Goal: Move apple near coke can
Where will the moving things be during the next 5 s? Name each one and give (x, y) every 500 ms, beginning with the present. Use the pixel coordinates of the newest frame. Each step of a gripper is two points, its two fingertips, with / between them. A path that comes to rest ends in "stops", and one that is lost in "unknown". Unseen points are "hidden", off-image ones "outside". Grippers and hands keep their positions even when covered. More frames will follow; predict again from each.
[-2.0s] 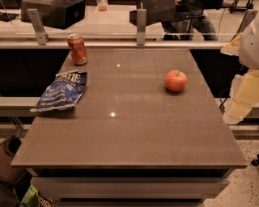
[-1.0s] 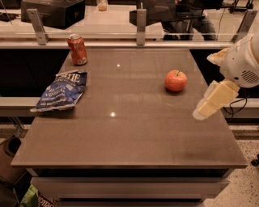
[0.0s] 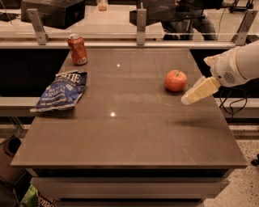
red apple: (176, 81) (176, 81) (176, 81) (176, 81) (176, 81) (176, 81) (175, 81) (172, 82) (169, 82) (168, 83) (166, 77)
robot gripper: (184, 101)/(205, 60) (184, 98)/(207, 62) (183, 96)/(207, 65) (177, 95)/(199, 66) (170, 95)/(191, 67) (165, 95)/(185, 68) (162, 92)/(179, 70) (162, 90)/(175, 71) (161, 88)/(172, 73) (160, 87)/(169, 74) (158, 82)/(167, 68)

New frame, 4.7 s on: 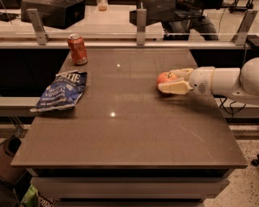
red apple: (168, 83) (165, 73) (165, 61) (158, 55) (151, 51) (141, 48) (130, 46) (122, 49) (115, 52) (109, 53) (104, 55)
robot gripper: (160, 87)/(169, 74) (158, 78)/(167, 63) (157, 65)/(167, 51) (150, 59)/(160, 45) (141, 55)/(153, 42) (131, 51)/(142, 39) (120, 50)/(131, 38) (113, 53)/(123, 40) (106, 55)/(116, 44) (101, 56)/(110, 45) (96, 58)/(106, 47)

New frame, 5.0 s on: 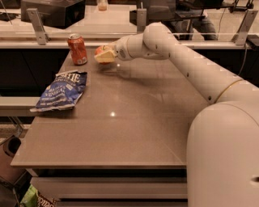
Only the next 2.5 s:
red apple: (104, 55) (101, 56) (99, 57) (98, 58) stops
robot gripper: (96, 58)/(106, 47) (93, 59)/(103, 48) (91, 60)/(100, 49) (89, 61)/(99, 50) (88, 61)/(98, 50) (85, 64)/(101, 48)

